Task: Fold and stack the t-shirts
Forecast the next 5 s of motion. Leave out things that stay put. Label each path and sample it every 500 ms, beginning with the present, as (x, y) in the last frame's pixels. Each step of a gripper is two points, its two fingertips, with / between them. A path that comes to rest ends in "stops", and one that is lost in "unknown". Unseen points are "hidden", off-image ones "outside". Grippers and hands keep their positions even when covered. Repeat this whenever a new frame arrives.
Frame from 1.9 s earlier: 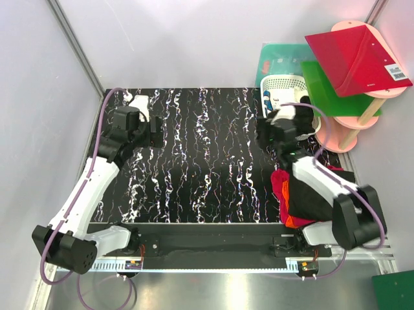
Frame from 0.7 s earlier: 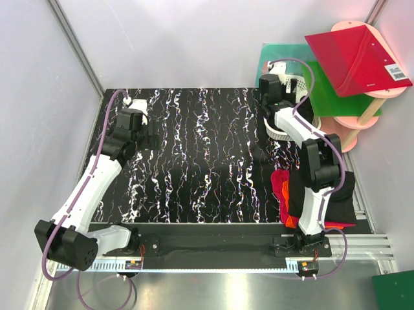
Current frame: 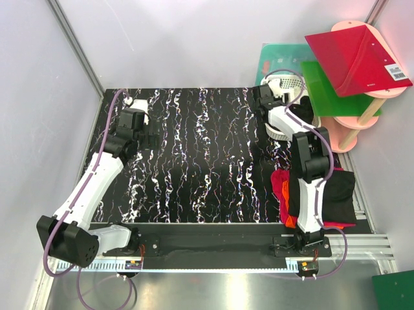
black t-shirt: (300, 116) (295, 114) (256, 111) (182, 144) (295, 96) (227, 152) (217, 157) (217, 158) (217, 158) (217, 158) (202, 160)
robot's left gripper: (129, 140)/(154, 141) (124, 140)/(149, 139) (84, 142)/(111, 130) (93, 142)/(119, 133) (94, 142)/(120, 133) (97, 143)/(123, 136) (139, 147)/(162, 143) (167, 153)/(188, 152) (183, 145)/(204, 146) (196, 147)/(196, 147) (153, 143)/(153, 143)
robot's right gripper: (278, 114)/(290, 114) (279, 109)/(279, 109) (219, 91)/(219, 91) (215, 94)/(215, 94) (274, 76)/(274, 76) (187, 141)/(189, 140) (185, 148)/(204, 136) (213, 141)/(234, 133) (215, 143)/(237, 136) (220, 148)/(241, 142) (220, 154)/(240, 148)

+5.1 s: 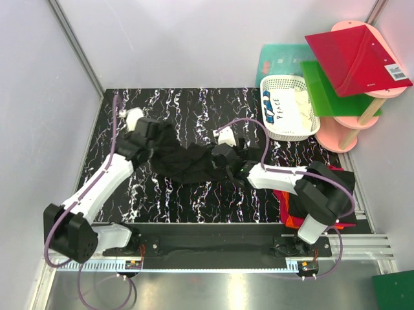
black t-shirt: (201, 160) (189, 167) (189, 167) (189, 167) (193, 163) (190, 162) (188, 161) (187, 159) (182, 154) (180, 155) (181, 158)
robot's left gripper: (145, 146)/(145, 146) (119, 163)/(138, 151) (144, 163)/(164, 156) (165, 169)/(165, 169) (160, 137)/(160, 137) (146, 133)/(146, 133) (137, 144)/(137, 144) (125, 152)/(125, 152) (110, 154)/(110, 154) (82, 161)/(82, 161) (68, 126)/(68, 126)
robot's right gripper: (219, 154)/(240, 148) (217, 154)/(238, 149) (212, 155)/(231, 149) (211, 155)/(231, 150) (210, 157)/(229, 152) (217, 148)/(237, 145) (228, 147)/(228, 147) (237, 123)/(237, 123) (249, 122)/(249, 122) (276, 109)/(276, 109) (277, 97)/(277, 97)

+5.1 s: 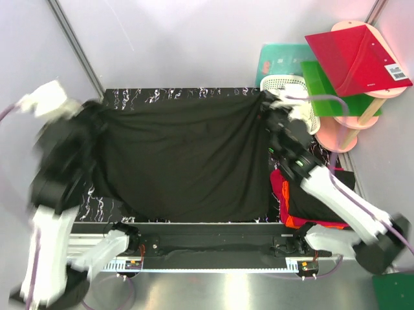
black t-shirt: (181, 159) (183, 145) (182, 145) (173, 161) (184, 171) (191, 174) stops
robot's left gripper: (91, 107)/(91, 107) (126, 95)/(126, 95) (71, 123)/(71, 123) (42, 121)/(42, 121) (145, 122)/(145, 122) (147, 115)/(147, 115) (132, 154)/(150, 147) (136, 121)/(154, 111) (150, 116)/(165, 109) (154, 118)/(160, 115) (154, 121)/(154, 121)
robot's right gripper: (267, 91)/(267, 91) (255, 96)/(255, 96) (293, 90)/(293, 90) (291, 90)/(291, 90) (253, 113)/(253, 113) (247, 110)/(247, 110) (254, 129)/(255, 129) (247, 132)/(267, 132) (246, 128)/(266, 128) stops

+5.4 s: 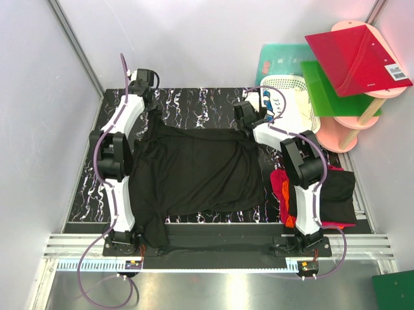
black t-shirt: (188, 174) (188, 174) (188, 174) (188, 174) (188, 173) (188, 172) (188, 172) (188, 169) (187, 162) (186, 164) (185, 171)
robot's left gripper: (150, 109)/(150, 109) (147, 125)/(147, 125) (147, 124)/(147, 124) (146, 124)/(146, 124) (144, 122)/(144, 122) (142, 118)/(142, 118) (142, 118)/(142, 118) (139, 103)/(139, 103) (132, 92)/(132, 92) (143, 92)/(143, 92) (133, 131)/(133, 131)
robot's right gripper: (244, 123)/(262, 124) (257, 133)/(274, 135) (251, 138)/(266, 140) (248, 147)/(253, 147) (251, 146)/(251, 146) (249, 135)/(259, 137) (254, 139)/(254, 139) (256, 126)/(256, 126) (256, 107)/(256, 107) (254, 112)/(254, 112) (258, 126)/(258, 126)

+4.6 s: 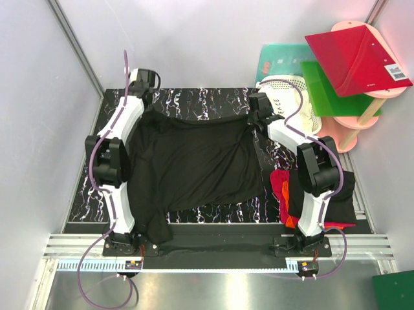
black t-shirt: (186, 165) (185, 174) (185, 175) (185, 175) (185, 175) (187, 177) (189, 178) stops
robot's left gripper: (142, 109)/(142, 109) (131, 140)/(131, 140) (121, 163)/(141, 156) (132, 141)/(145, 136) (142, 148)/(153, 145) (147, 151)/(147, 151) (146, 156)/(146, 156) (152, 173)/(156, 173) (142, 159)/(161, 156) (153, 138)/(153, 138) (152, 149)/(152, 149)
robot's right gripper: (256, 117)/(256, 117) (258, 131)/(258, 131) (247, 144)/(265, 146) (248, 137)/(267, 140) (247, 138)/(266, 140) (249, 141)/(249, 141) (250, 141)/(250, 141) (252, 141)/(253, 141) (250, 140)/(262, 141) (244, 128)/(244, 128) (242, 136)/(242, 136)

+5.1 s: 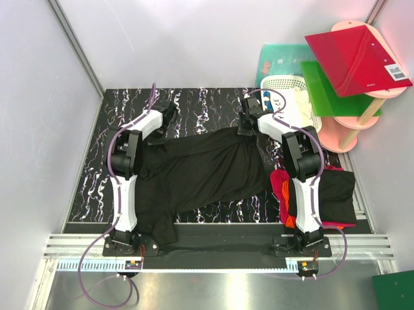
black t-shirt: (191, 177) (190, 166) stops
robot's left gripper: (152, 149)/(152, 149) (155, 131)/(155, 131) (142, 128)/(155, 126) (140, 151)/(156, 147) (153, 151)/(153, 151) (169, 159)/(169, 159) (154, 157)/(172, 158) (144, 163)/(150, 162) (137, 161)/(145, 157) (141, 160)/(149, 155) (143, 156)/(147, 154)
robot's right gripper: (241, 135)/(241, 135) (240, 126)/(240, 126) (244, 130)/(247, 130) (242, 123)/(256, 125) (244, 125)/(257, 127) (241, 129)/(254, 130) (240, 132)/(252, 133) (238, 131)/(250, 133) (236, 132)/(249, 133) (236, 132)/(248, 134) (234, 136)/(246, 138)

